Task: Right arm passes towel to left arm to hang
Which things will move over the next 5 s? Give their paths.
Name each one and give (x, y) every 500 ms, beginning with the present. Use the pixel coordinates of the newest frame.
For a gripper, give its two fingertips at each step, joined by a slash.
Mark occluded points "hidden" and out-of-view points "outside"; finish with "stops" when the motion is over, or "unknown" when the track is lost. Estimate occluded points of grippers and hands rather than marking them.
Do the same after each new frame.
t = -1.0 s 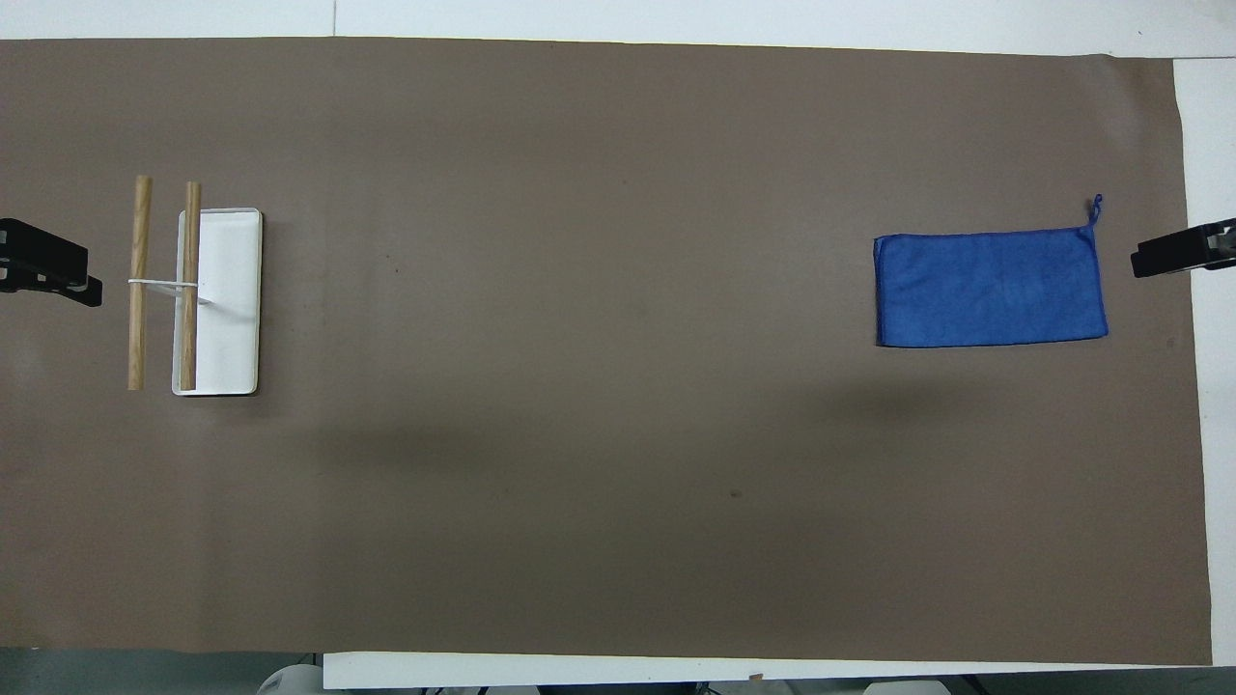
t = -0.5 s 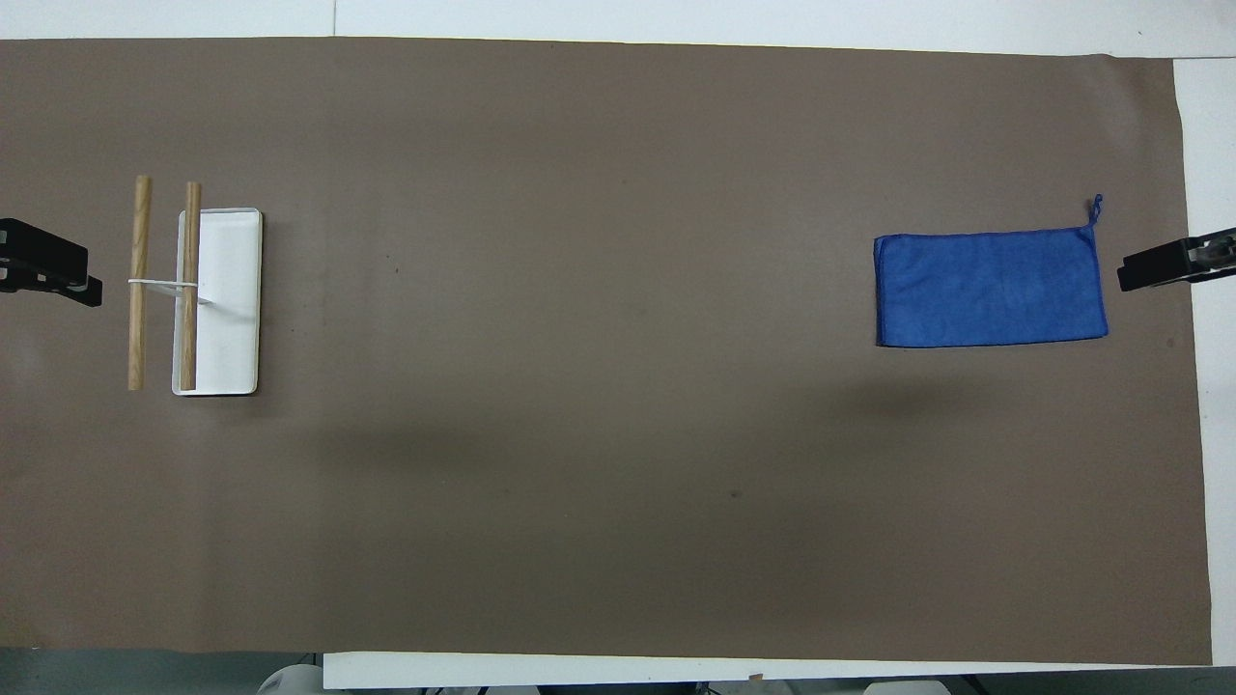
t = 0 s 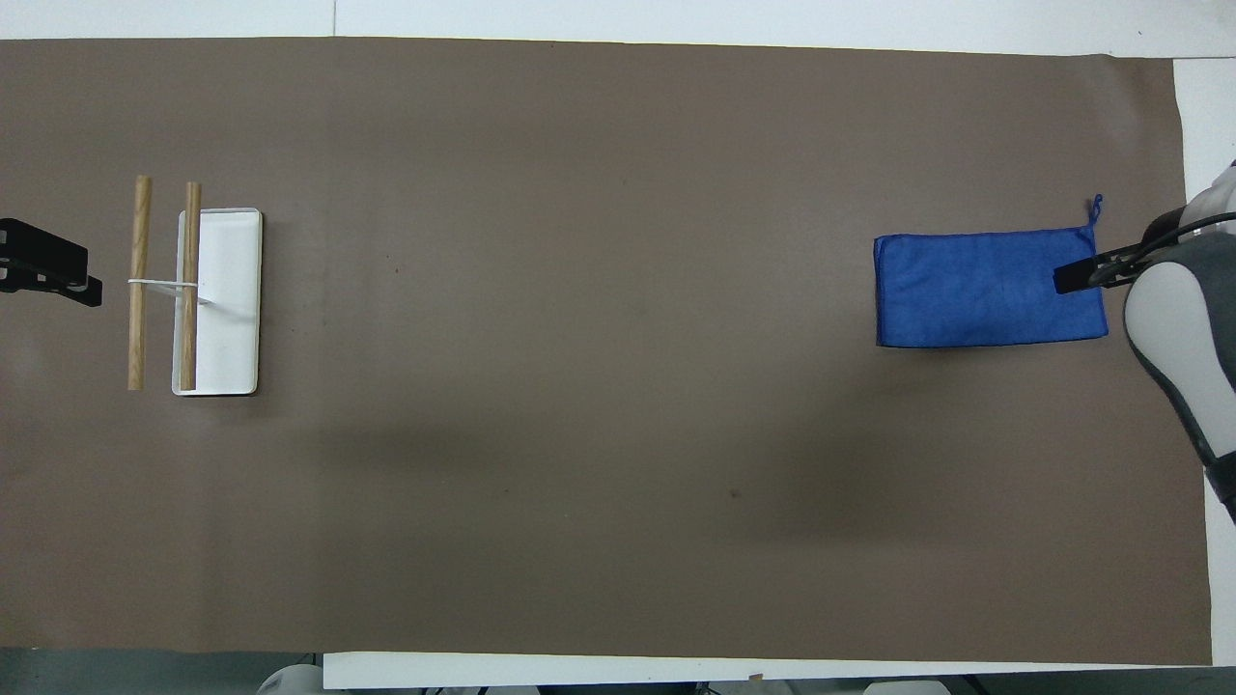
blue towel: (991, 288) (991, 288) (991, 288) (987, 289) (977, 291) (884, 323) (641, 347) (470, 346) (386, 338) (369, 340) (365, 336)
robot's left gripper: (91, 294)/outside (91, 294)/outside (91, 294)/outside (91, 294)/outside (91, 294)/outside (91, 294)/outside (91, 294)/outside (180, 265)/(115, 339) (272, 274)/(274, 364) (331, 269)/(349, 357) (334, 286)/(339, 307)
robot's right gripper: (1140, 267)/(1061, 283) (1073, 274)/(1012, 290) (1053, 278)/(996, 294) (1037, 279)/(1004, 290) (1008, 290)/(1005, 291) (907, 306)/(903, 305) (661, 323)/(658, 320) (483, 317)/(481, 313) (421, 309)/(419, 304) (403, 306)/(401, 301) (403, 306)/(401, 300)

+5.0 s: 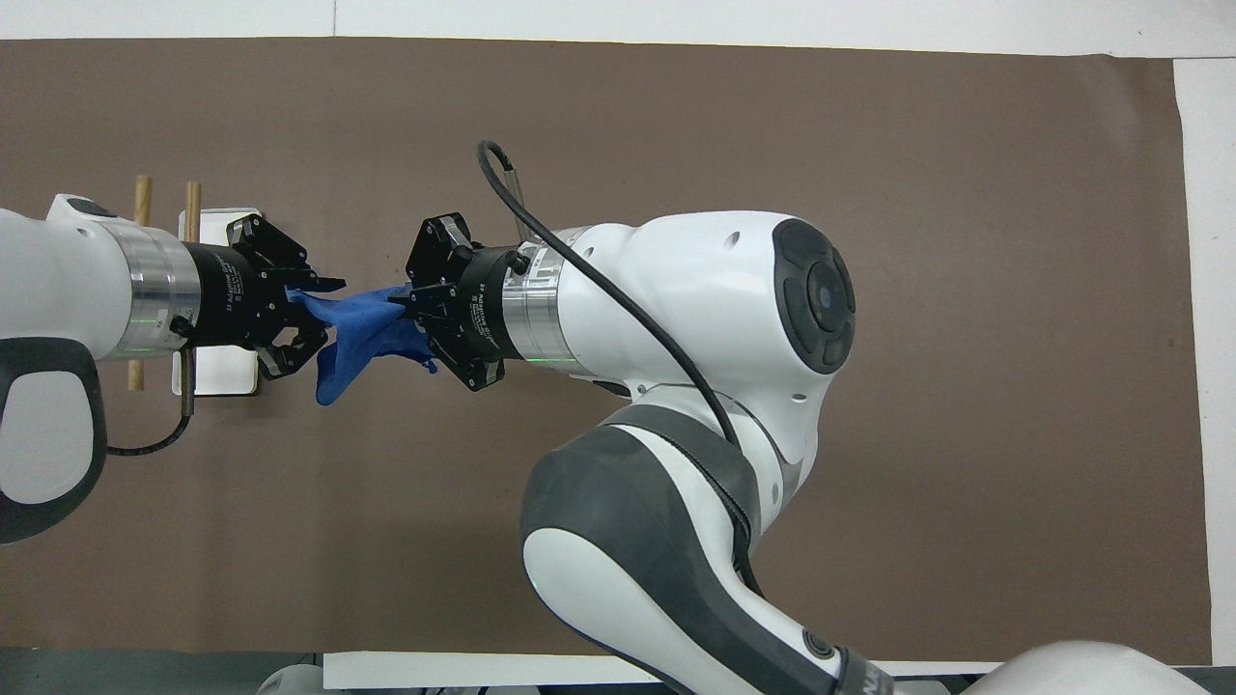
blue towel: (365, 336) (365, 333) (367, 324) (289, 308) (217, 289) (169, 251) (149, 245) (162, 270) (189, 278) stops
robot's left gripper: (334, 284)/(341, 310) (333, 295)/(334, 297) (332, 286)/(332, 289) (218, 263)/(218, 265) (160, 252)/(160, 255) (81, 197)/(81, 199) (52, 191)/(51, 193) (40, 244)/(36, 254) (11, 226)/outside (53, 268)/outside (111, 320)/outside
robot's right gripper: (403, 306)/(401, 300) (402, 305)/(401, 300) (419, 333)/(393, 268) (598, 296)/(531, 245) (946, 258)/(865, 247) (1164, 268)/(1072, 267) (1148, 283)/(1055, 277) (1154, 278)/(1059, 271) (1153, 279)/(1058, 272) (1157, 279)/(1061, 272) (1179, 279)/(1078, 274)

